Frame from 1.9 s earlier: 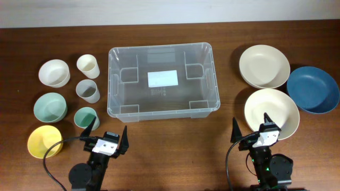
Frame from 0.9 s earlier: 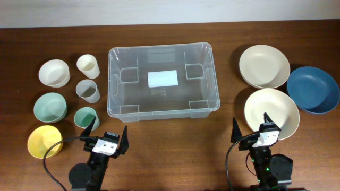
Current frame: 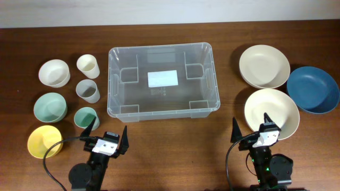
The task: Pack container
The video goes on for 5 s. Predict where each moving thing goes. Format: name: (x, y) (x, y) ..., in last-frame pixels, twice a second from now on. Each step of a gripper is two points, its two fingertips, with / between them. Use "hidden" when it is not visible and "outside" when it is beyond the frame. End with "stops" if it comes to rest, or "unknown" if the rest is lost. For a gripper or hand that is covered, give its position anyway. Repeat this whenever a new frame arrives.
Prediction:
robot's right gripper: (234, 118)/(262, 114) (234, 118)/(262, 114) (235, 116)/(263, 111) (246, 108)/(278, 105) (300, 120)/(321, 147) (300, 122)/(318, 146) (290, 119)/(306, 138) (285, 120)/(300, 138) (284, 121)/(299, 138) (284, 124)/(295, 136) (286, 129)/(290, 134)

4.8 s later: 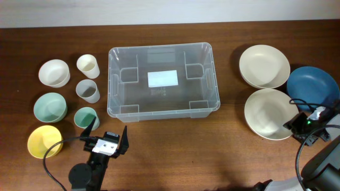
large cream bowl: (271, 114) (271, 115) (269, 114) (276, 97) (252, 66) (183, 57) (152, 66) (148, 76) (147, 82) (147, 86) (146, 89)
robot's right gripper: (286, 126)/(293, 134) (286, 133)/(286, 133) (281, 135)/(281, 135) (287, 131)/(287, 131) (278, 79)/(278, 79) (199, 60)/(199, 60) (175, 72)/(175, 72) (172, 82)/(172, 82) (170, 88)/(171, 88) (169, 91)/(170, 91) (162, 89)/(171, 93)

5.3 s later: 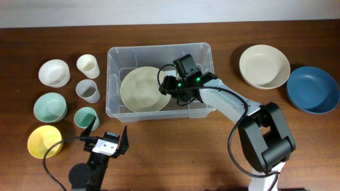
large blue bowl: (313, 90) (313, 90) (313, 90) (313, 90) (313, 90) (313, 90) (313, 90) (313, 91) (337, 80) (300, 33) (231, 53)
robot's right gripper: (160, 89)/(173, 94) (181, 53)/(204, 60) (290, 41)/(308, 62) (322, 84)/(328, 110) (315, 96)/(322, 120) (313, 100)/(318, 122) (312, 107)/(314, 119) (318, 114)/(318, 114) (335, 103)/(335, 103) (301, 55)/(301, 55) (196, 61)/(196, 61)

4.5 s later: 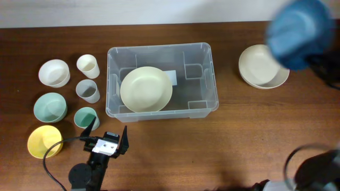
large blue bowl: (300, 33) (231, 53) (162, 73) (148, 85) (148, 88) (145, 89) stops
robot's right gripper: (301, 55)/(301, 55) (196, 61)/(196, 61) (173, 78)/(173, 78) (169, 85)/(171, 85) (167, 85)/(171, 86) (165, 83)/(176, 86) (162, 68)/(165, 68) (136, 88)/(136, 88) (135, 94)/(135, 94) (133, 101)/(133, 101) (130, 104)/(130, 104)

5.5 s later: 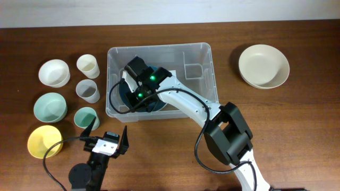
large beige bowl: (264, 66) (264, 66) (264, 66) (264, 66) (264, 66) (264, 66) (264, 66) (264, 66) (264, 66) (260, 64) (257, 52)
robot's right gripper: (130, 107)/(130, 107) (130, 107)/(130, 107) (130, 108)/(130, 107) (131, 107)/(131, 107) (140, 64)/(159, 61) (257, 29)/(281, 44) (280, 66)/(297, 85) (272, 71)/(288, 89) (264, 69)/(279, 86) (268, 77)/(273, 82) (267, 70)/(267, 70)

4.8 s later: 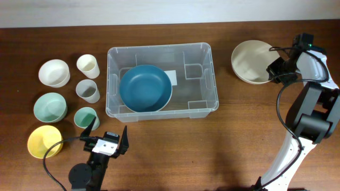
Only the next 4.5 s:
large beige bowl: (256, 62) (258, 37) (201, 41) (158, 55) (145, 77) (145, 83) (145, 85) (145, 87) stops
robot's right gripper: (270, 78)/(270, 78) (269, 55)/(269, 55) (245, 28)/(245, 28) (181, 59)/(181, 59) (170, 75)/(170, 75) (169, 80)/(169, 80) (167, 81)/(169, 81) (164, 80)/(175, 82) (189, 44)/(217, 46) (294, 35)/(320, 53)

